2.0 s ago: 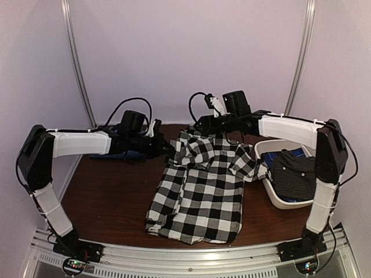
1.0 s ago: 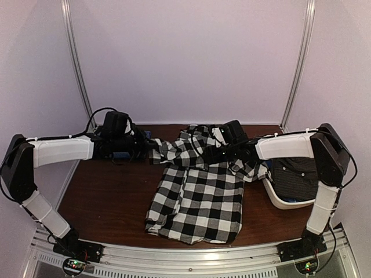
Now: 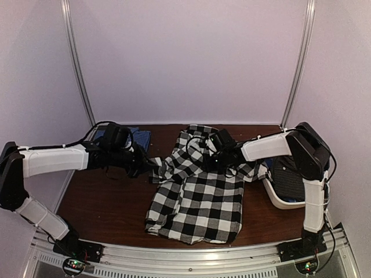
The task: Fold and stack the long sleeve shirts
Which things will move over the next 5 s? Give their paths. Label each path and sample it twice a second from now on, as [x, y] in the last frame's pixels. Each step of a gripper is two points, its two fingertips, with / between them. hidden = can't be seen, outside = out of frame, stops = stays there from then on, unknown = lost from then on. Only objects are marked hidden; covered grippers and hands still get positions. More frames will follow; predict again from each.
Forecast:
robot's left gripper: [156, 166]/[156, 166] [159, 173]/[159, 173] [163, 180]/[163, 180] [165, 184]/[166, 184] [154, 190]/[163, 180] [147, 183]/[160, 179] [155, 189]/[161, 189] [167, 189]/[168, 189] [176, 177]/[176, 177] [161, 205]/[161, 205] [152, 202]/[157, 199]
robot's right gripper: [202, 167]/[208, 166] [203, 162]/[203, 162] [200, 167]/[207, 166] [204, 167]/[204, 167] [204, 167]/[212, 165] [204, 165]/[215, 162] [204, 166]/[215, 163] [204, 165]/[215, 162] [200, 156]/[211, 153] [201, 158]/[212, 156] [199, 161]/[210, 158]

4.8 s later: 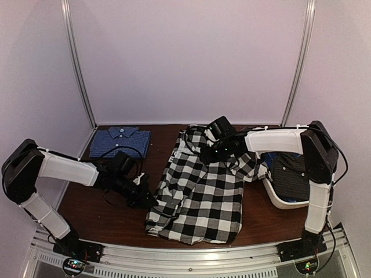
black and white plaid shirt: [202, 188] [202, 188] [202, 188] [202, 188] [198, 187] [192, 187] [192, 186] [194, 186] [193, 185] stops
robot's left gripper: [157, 205]/[158, 204] [148, 201]/[157, 197] [148, 208]/[157, 205] [152, 217]/[155, 216] [150, 220]/[150, 220] [139, 228]/[146, 225] [145, 173]/[153, 170] [165, 141]/[169, 140] [167, 144]/[169, 143] [167, 141]/[170, 140] [170, 137]/[174, 136]
robot's right gripper: [200, 159]/[211, 157] [193, 158]/[203, 155] [184, 156]/[192, 154] [184, 153]/[191, 152] [177, 154]/[183, 153] [165, 155]/[172, 154] [171, 147]/[183, 146] [194, 136]/[207, 135] [222, 148]/[235, 147] [256, 160]/[270, 161] [260, 177]/[274, 180]

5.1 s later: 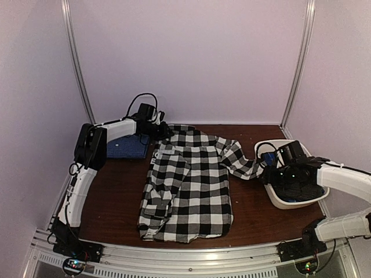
robot's left gripper: [170, 137]/[174, 135] [171, 126]/[175, 125] [170, 127]/[173, 125] [170, 129]/[174, 126] [171, 153]/[175, 150] [177, 162]/[184, 159] [187, 166]/[199, 168] [182, 173]/[194, 178] [182, 175]/[194, 181] [184, 174]/[187, 176] [177, 150]/[178, 150]
robot's right gripper: [259, 178]/[272, 181] [260, 172]/[269, 175] [267, 166]/[268, 166] [239, 145]/[239, 145] [190, 172]/[193, 171] [190, 168]/[200, 164] [214, 163]/[225, 163] [217, 162]/[228, 162] [220, 164]/[230, 164] [220, 163]/[231, 163] [223, 169]/[234, 169]

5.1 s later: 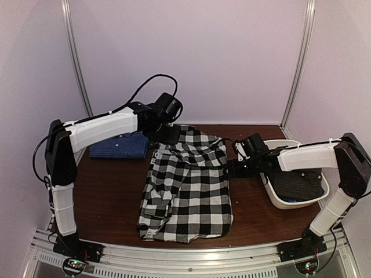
black and white plaid shirt: [187, 186] [187, 186] [187, 186] [186, 185] [186, 186] [186, 185] [183, 181] [177, 179] [174, 179] stops
robot's left gripper: [172, 140]/[172, 140] [172, 135]/[173, 135] [173, 134]/[174, 134] [171, 132]/[171, 132] [171, 131]/[171, 131] [173, 125]/[174, 125] [171, 97]/[172, 97] [154, 89]/[155, 89] [146, 93]/[146, 93] [143, 92]/[144, 92] [141, 97]/[141, 97]
robot's right gripper: [223, 172]/[234, 172] [223, 207]/[238, 205] [217, 227]/[227, 225] [218, 218]/[222, 217] [231, 229]/[241, 227] [222, 224]/[231, 223] [225, 219]/[226, 219] [204, 212]/[204, 212] [186, 218]/[187, 218] [175, 213]/[177, 212] [185, 211]/[195, 206]

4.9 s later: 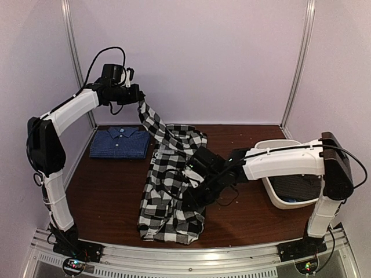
black and white plaid shirt: [173, 180] [173, 180] [173, 180] [173, 180] [173, 180] [172, 182] [173, 182] [172, 183] [172, 186] [173, 188] [174, 189]
robot's left gripper: [141, 97]/[142, 96] [141, 98]/[141, 98] [141, 98]/[141, 98] [141, 98]/[141, 98] [141, 98]/[141, 98] [141, 97]/[142, 97] [142, 91]/[142, 91] [140, 89]/[140, 88] [140, 111]/[141, 110] [164, 130]/[164, 130] [184, 174]/[185, 174]
robot's right gripper: [182, 210]/[192, 206] [198, 219]/[205, 215] [197, 219]/[203, 215] [198, 221]/[200, 219] [197, 228]/[197, 228] [196, 237]/[201, 233] [187, 193]/[196, 190] [194, 152]/[199, 152] [188, 155]/[193, 155] [195, 149]/[200, 150] [207, 137]/[212, 138]

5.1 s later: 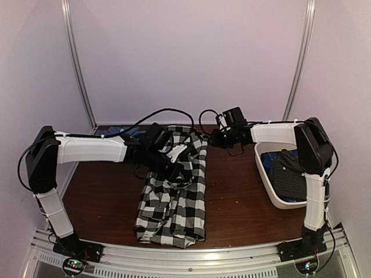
black and white plaid shirt: [174, 189] [174, 189] [174, 189] [174, 189] [174, 189] [177, 185] [183, 176] [185, 176] [186, 180] stops
robot's left gripper: [188, 180]/[188, 181] [193, 185]/[193, 185] [190, 196]/[193, 199] [185, 185]/[192, 189] [150, 166]/[157, 164] [148, 169]/[154, 168] [147, 185]/[152, 184] [152, 198]/[155, 198] [154, 210]/[158, 210] [150, 203]/[157, 202] [151, 206]/[158, 204]
robot's right gripper: [208, 141]/[213, 143] [211, 145]/[216, 146] [209, 148]/[214, 149] [190, 143]/[195, 144] [181, 156]/[185, 157] [188, 146]/[191, 147] [195, 138]/[200, 140] [191, 145]/[197, 146] [198, 194]/[204, 194] [201, 197]/[208, 197] [215, 203]/[225, 203]

